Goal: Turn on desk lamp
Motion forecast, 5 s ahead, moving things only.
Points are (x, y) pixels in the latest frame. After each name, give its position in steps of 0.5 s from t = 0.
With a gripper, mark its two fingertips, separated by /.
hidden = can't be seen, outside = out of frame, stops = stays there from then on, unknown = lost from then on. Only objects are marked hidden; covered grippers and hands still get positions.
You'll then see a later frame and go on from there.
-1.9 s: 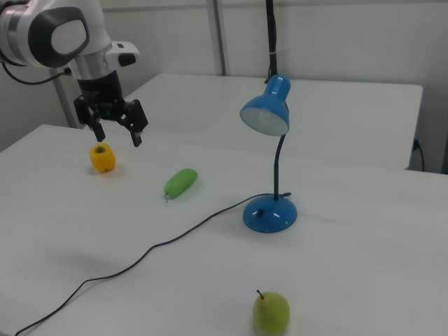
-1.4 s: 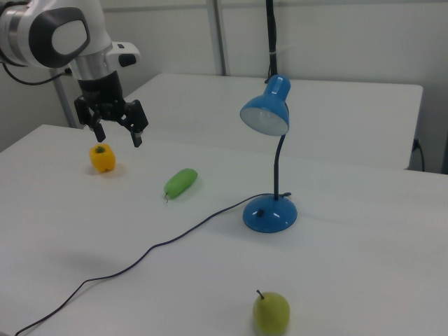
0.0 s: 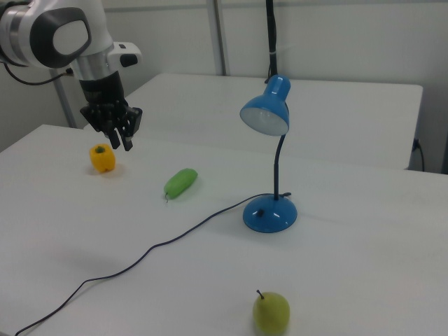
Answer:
gripper: (130, 149)/(119, 147) (124, 148)/(124, 148) (124, 149)/(124, 149) (139, 163)/(138, 163) (166, 174)/(166, 173) (200, 181)/(199, 181) (233, 186)/(233, 186) (249, 195)/(249, 195) (257, 205)/(256, 204) (261, 209)/(261, 209) (264, 208)/(263, 208)

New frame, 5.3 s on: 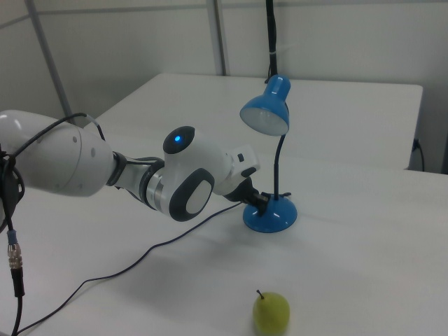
gripper: (264, 208)/(264, 208) (264, 208)/(264, 208) (264, 209)/(264, 209) (265, 210)/(265, 210) (265, 210)/(265, 210) (256, 209)/(256, 209) (221, 218)/(220, 217) (192, 204)/(172, 196) (159, 159)/(131, 145) (122, 146)/(92, 136) (124, 147)/(93, 138)

